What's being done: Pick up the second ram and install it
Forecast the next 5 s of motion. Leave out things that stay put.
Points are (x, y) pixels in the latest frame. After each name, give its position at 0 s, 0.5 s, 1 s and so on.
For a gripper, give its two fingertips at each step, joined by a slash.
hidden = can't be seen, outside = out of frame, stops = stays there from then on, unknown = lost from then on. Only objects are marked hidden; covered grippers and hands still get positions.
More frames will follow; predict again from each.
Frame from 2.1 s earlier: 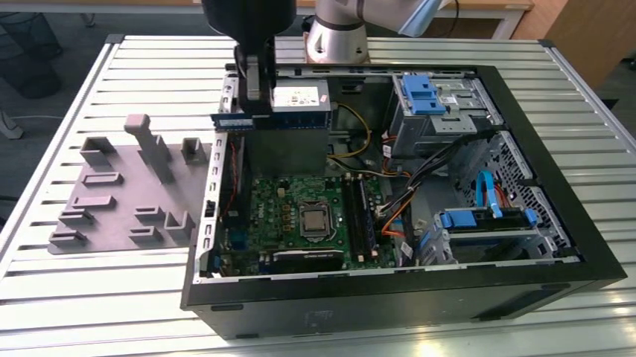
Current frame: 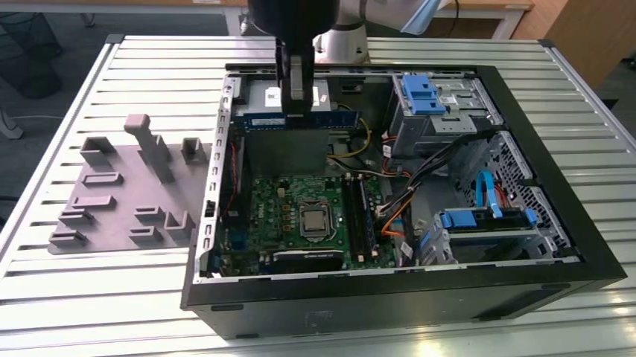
blue RAM stick: (300, 120) (307, 120) (314, 120) (321, 120) (329, 120) (337, 120) (346, 120) (351, 120) stops
gripper: (295, 131)/(295, 134) (302, 131)/(302, 134) (308, 131)/(308, 133) (314, 131)/(315, 133) (322, 131)/(322, 133) (329, 130)/(329, 133) (337, 130)/(337, 133) (343, 130)/(343, 133) stops

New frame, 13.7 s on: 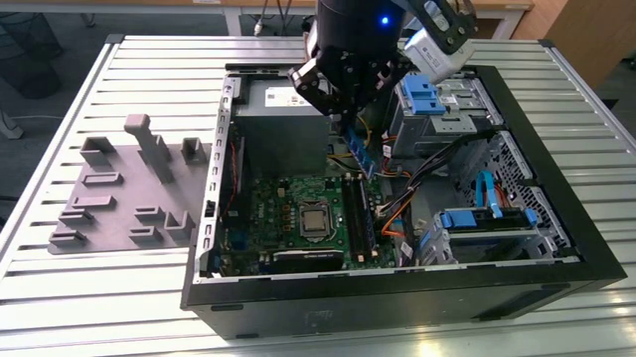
blue RAM stick: (351, 135) (350, 135) (351, 137) (352, 139) (354, 142) (356, 144) (357, 146) stops
gripper: (344, 138)/(341, 138) (344, 139)/(341, 139) (344, 140)/(341, 140) (346, 141)/(343, 141) (349, 143)/(346, 143) (353, 145)/(350, 145) (356, 147)/(352, 147) stops

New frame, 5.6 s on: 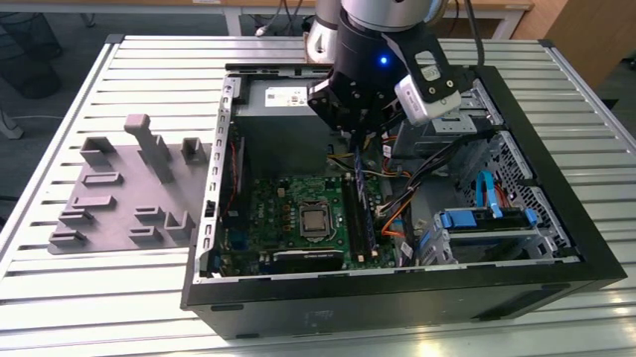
blue RAM stick: (358, 156) (358, 161) (358, 164) (358, 165) (357, 166) (356, 170) (356, 174) (356, 178) (355, 183) stops
gripper: (356, 154)/(353, 154) (355, 158)/(352, 158) (354, 162)/(351, 162) (354, 162)/(351, 162) (354, 162)/(351, 162) (353, 166)/(350, 166) (353, 171)/(350, 171) (352, 175)/(349, 175) (351, 178)/(348, 178) stops

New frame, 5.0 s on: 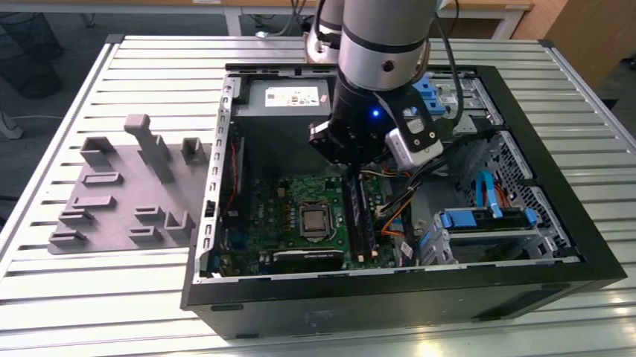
blue RAM stick: (356, 185) (357, 190) (357, 193) (357, 195) (357, 197) (357, 198) (357, 200) (357, 202) (357, 205) stops
gripper: (352, 181)/(349, 181) (353, 184)/(350, 184) (352, 188)/(349, 188) (352, 193)/(349, 193) (352, 193)/(349, 193) (352, 193)/(349, 193) (352, 195)/(349, 195) (351, 198)/(348, 198) (351, 201)/(348, 201) stops

